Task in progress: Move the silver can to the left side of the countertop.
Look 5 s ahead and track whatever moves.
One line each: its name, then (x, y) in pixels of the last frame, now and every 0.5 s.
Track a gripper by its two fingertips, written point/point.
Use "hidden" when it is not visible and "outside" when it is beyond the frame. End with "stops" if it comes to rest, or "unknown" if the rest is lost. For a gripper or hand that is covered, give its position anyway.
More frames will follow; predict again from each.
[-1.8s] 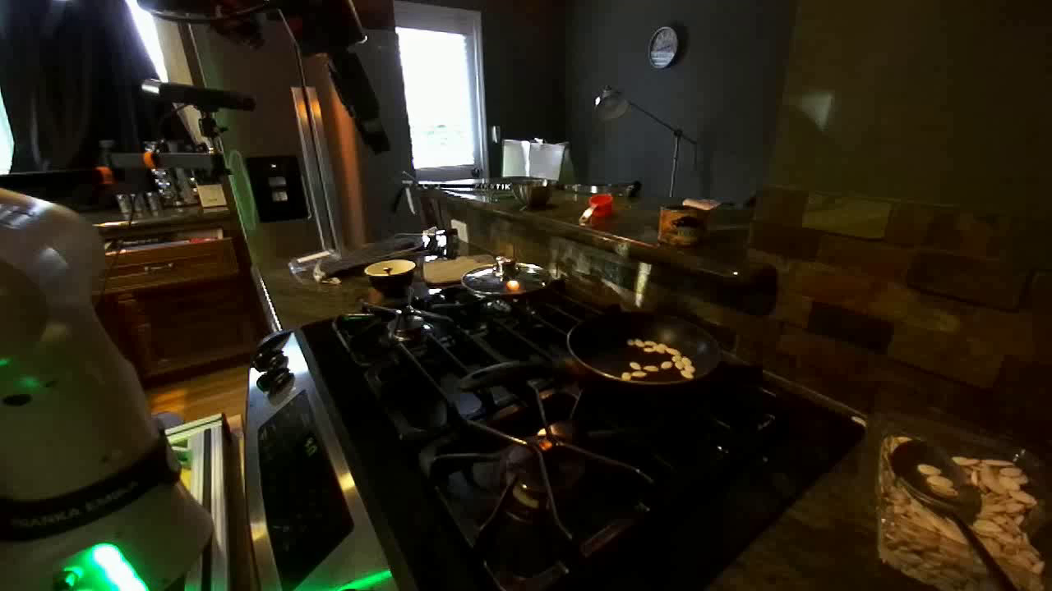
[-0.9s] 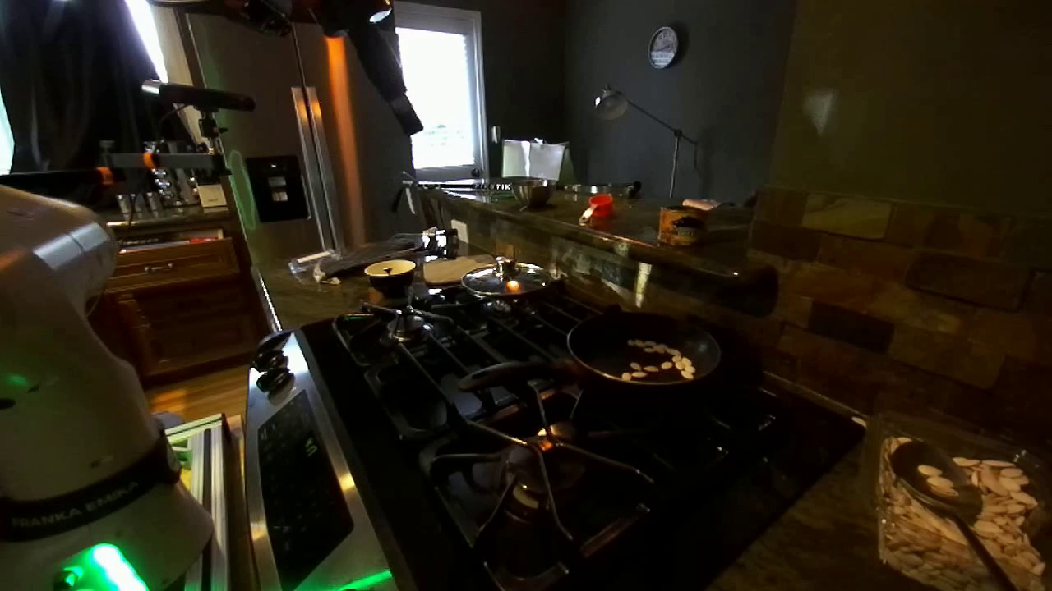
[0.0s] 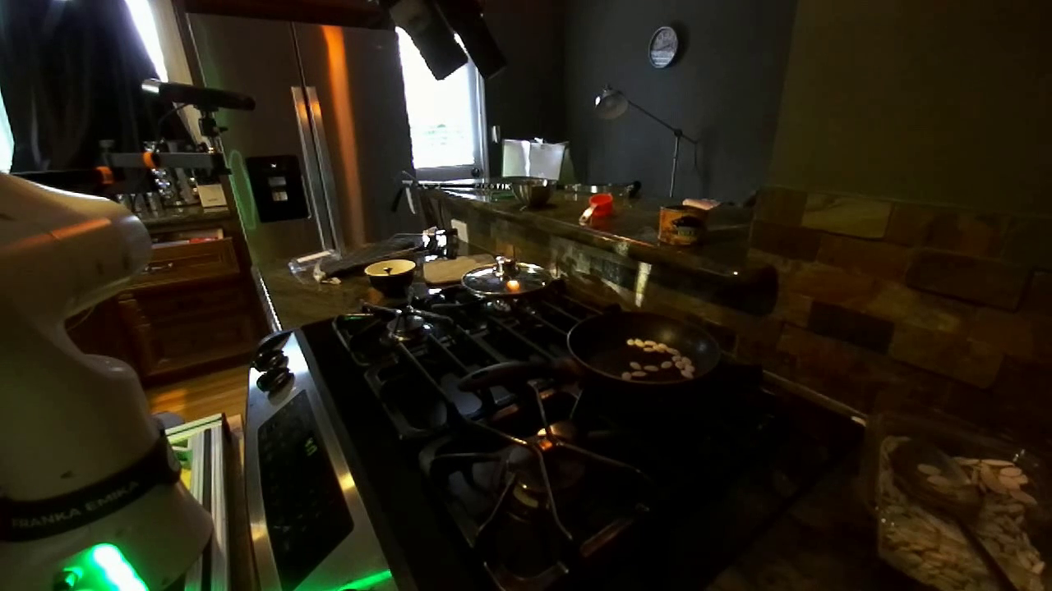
gripper: (461, 74)/(499, 77) (547, 67)/(603, 72) (788, 217)/(830, 194) (933, 338)/(958, 282) outside outside outside outside outside outside outside

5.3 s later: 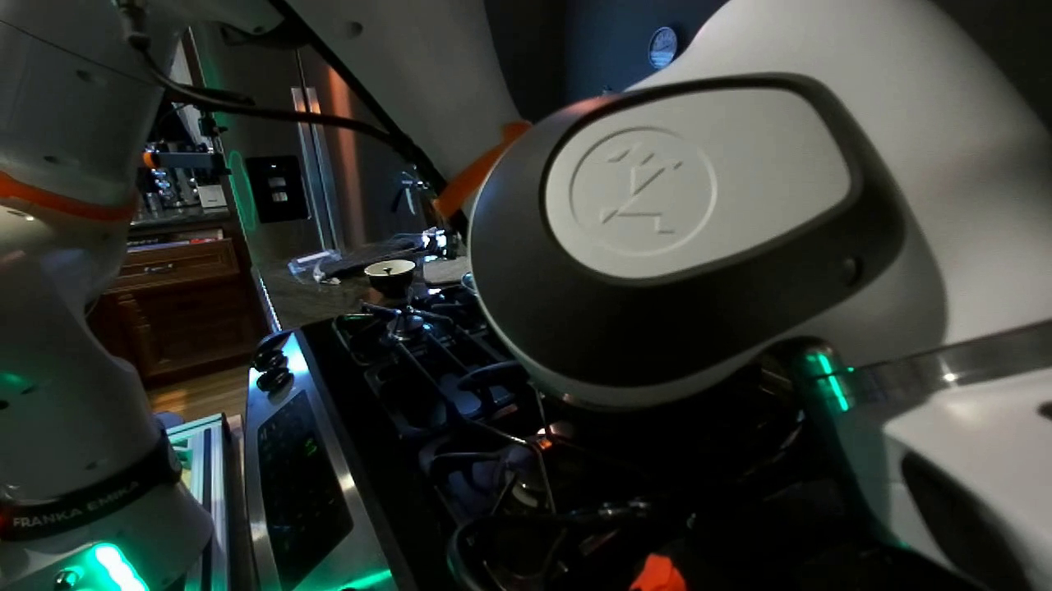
silver can: hidden hidden hidden hidden hidden hidden hidden hidden hidden (745, 506) (772, 525)
gripper: outside outside outside outside outside outside outside outside (811, 510)/(780, 463) (796, 491)/(766, 445) (835, 477)/(803, 432)

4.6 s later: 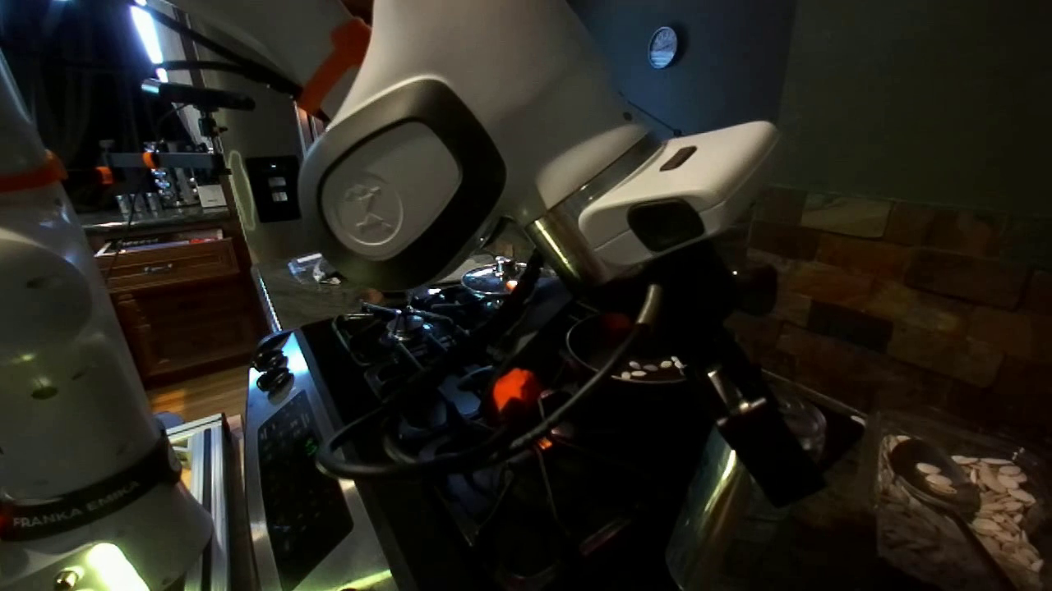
silver can: (745, 506) (779, 529) (814, 553) (787, 473) (695, 305) (623, 290) (551, 274) (481, 256) (436, 225) (398, 216) (390, 218)
gripper: (800, 490)/(770, 444) (840, 477)/(808, 432) (868, 526)/(838, 475) (844, 449)/(813, 415) (726, 271)/(699, 264) (577, 237)/(556, 234) (511, 243)/(489, 239) (508, 237)/(485, 234) (445, 199)/(423, 200) (406, 193)/(384, 194) (402, 195)/(380, 197)

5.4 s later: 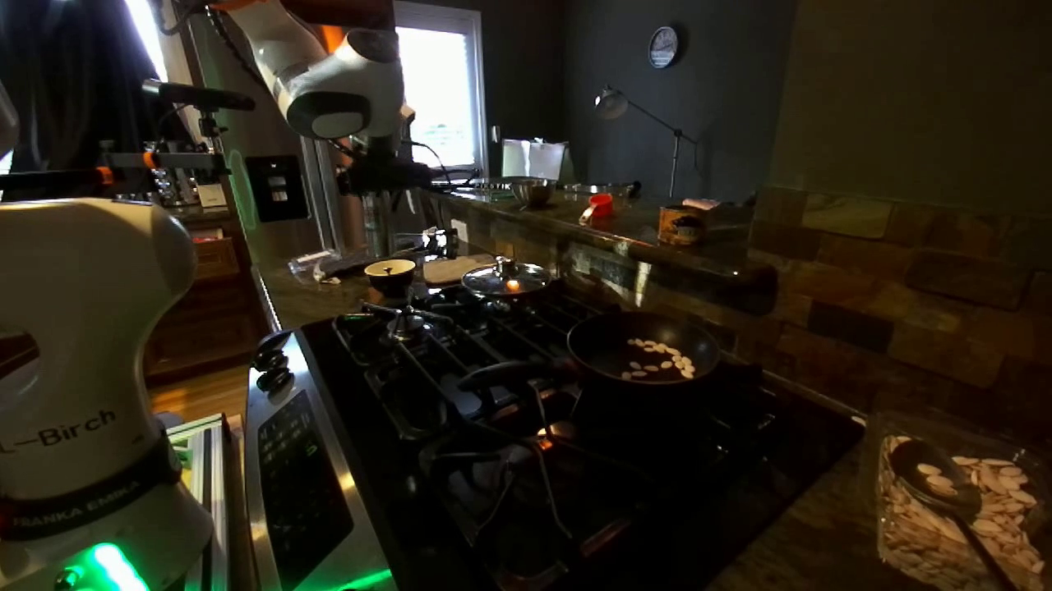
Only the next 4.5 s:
silver can: (376, 223) (341, 242) (330, 253) (330, 256) (330, 261) (332, 268) (336, 276) stops
gripper: (385, 198)/(363, 201) (335, 221)/(314, 224) (326, 232)/(308, 239) (323, 237)/(307, 244) (323, 238)/(307, 246) (327, 248)/(311, 254) (330, 253)/(314, 259) (337, 254)/(315, 261) (351, 248)/(318, 256) (360, 240)/(324, 246)

